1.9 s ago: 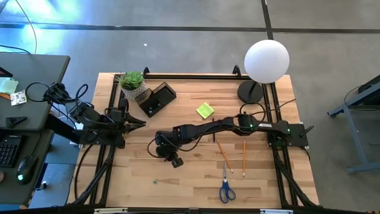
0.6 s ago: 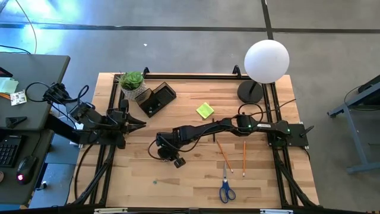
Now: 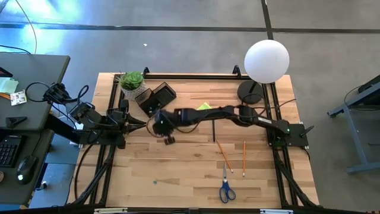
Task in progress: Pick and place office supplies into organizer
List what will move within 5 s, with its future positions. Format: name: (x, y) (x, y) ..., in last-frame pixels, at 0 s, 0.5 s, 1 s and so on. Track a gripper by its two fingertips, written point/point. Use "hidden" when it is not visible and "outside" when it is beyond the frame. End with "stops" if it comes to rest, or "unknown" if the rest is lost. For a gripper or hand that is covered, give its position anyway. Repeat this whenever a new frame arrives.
robot's right gripper: (157, 131)/(157, 129) (147, 109)/(147, 107) (144, 106)/(145, 104) (149, 103)/(150, 101) (158, 106)/(159, 100) (183, 111)/(184, 106) (208, 121)/(208, 116) (215, 131)/(212, 127) (216, 133)/(213, 129) (213, 134)/(210, 131) (212, 137)/(211, 136)

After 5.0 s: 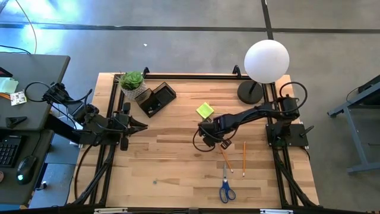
black pen: hidden hidden hidden (156, 100) (144, 92) (145, 90) (146, 91) (147, 94) stops
robot's left gripper: (147, 127)/(147, 128) (147, 127)/(147, 128) (148, 126)/(148, 127) (147, 116)/(147, 117) (145, 118)/(145, 120) (143, 118)/(144, 120) (144, 120)/(144, 121) (144, 122)/(144, 124) (144, 123)/(144, 124) (146, 136)/(145, 137) (151, 152)/(150, 154)
robot's right gripper: (212, 137)/(211, 136) (192, 134)/(192, 133) (163, 107)/(163, 106) (155, 97)/(155, 96) (141, 90)/(142, 89) (144, 88)/(144, 86) (144, 88)/(146, 85) (143, 92)/(145, 87) (175, 113)/(176, 109) (192, 127)/(192, 122) (197, 140)/(197, 135)

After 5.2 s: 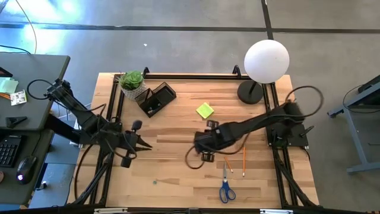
robot's left gripper: (152, 148)/(152, 149) (154, 144)/(154, 145) (157, 161)/(157, 161) (151, 174)/(151, 174) (154, 180)/(155, 182) (151, 177)/(158, 182) (154, 180)/(158, 182) (153, 180)/(157, 183) (153, 180)/(156, 183) stops
robot's right gripper: (202, 143)/(203, 139) (203, 133)/(204, 129) (204, 128)/(205, 124) (203, 123)/(205, 119) (202, 123)/(203, 118) (202, 125)/(203, 121) stops

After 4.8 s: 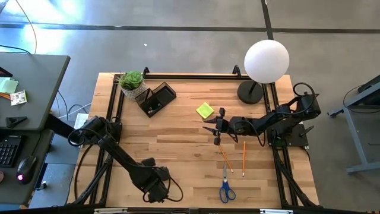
robot's left gripper: (155, 178)/(155, 182) (154, 175)/(154, 182) (155, 173)/(154, 184) (155, 176)/(154, 181) (155, 179)/(155, 181) (158, 153)/(158, 155) (159, 117)/(160, 119) (149, 107)/(150, 110) (147, 105)/(150, 109) (164, 107)/(167, 113) (187, 144)/(187, 149)
robot's right gripper: (202, 127)/(203, 122) (203, 129)/(203, 124) (203, 129)/(203, 125) (203, 129)/(203, 125) (203, 129)/(203, 125) (203, 129)/(203, 125) (203, 129)/(204, 125) (204, 130)/(204, 125) (204, 130)/(204, 125) (203, 133)/(204, 128) (208, 145)/(208, 140)

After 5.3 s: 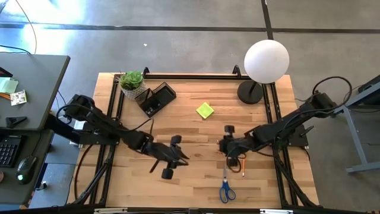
orange pencil: (225, 156) (225, 156) (225, 156) (225, 156) (225, 156) (225, 156) (221, 151) stops
orange pencil: (244, 159) (244, 159) (244, 159) (244, 159) (244, 159) (244, 159) hidden (245, 166) (246, 169) (246, 172) (246, 174)
robot's right gripper: (217, 149)/(217, 144) (243, 160)/(241, 155) (244, 163)/(241, 159) (245, 162)/(242, 159) (244, 163)/(241, 159) (244, 164)/(241, 160) (242, 164)/(242, 163) (241, 167)/(240, 165) (240, 169)/(240, 168) (236, 164)/(236, 164) (237, 167)/(237, 166)

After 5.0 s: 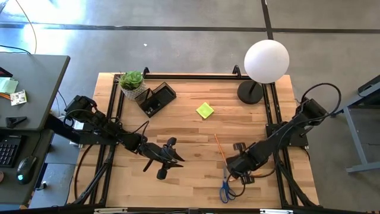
robot's right gripper: (237, 167)/(237, 166) (242, 185)/(242, 181) (236, 180)/(235, 179) (241, 178)/(240, 176) (241, 177)/(240, 175) (240, 177)/(240, 176) (240, 178)/(240, 177) (240, 178)/(240, 177) (239, 177)/(239, 176) (238, 175)/(238, 174) (227, 163)/(227, 162)

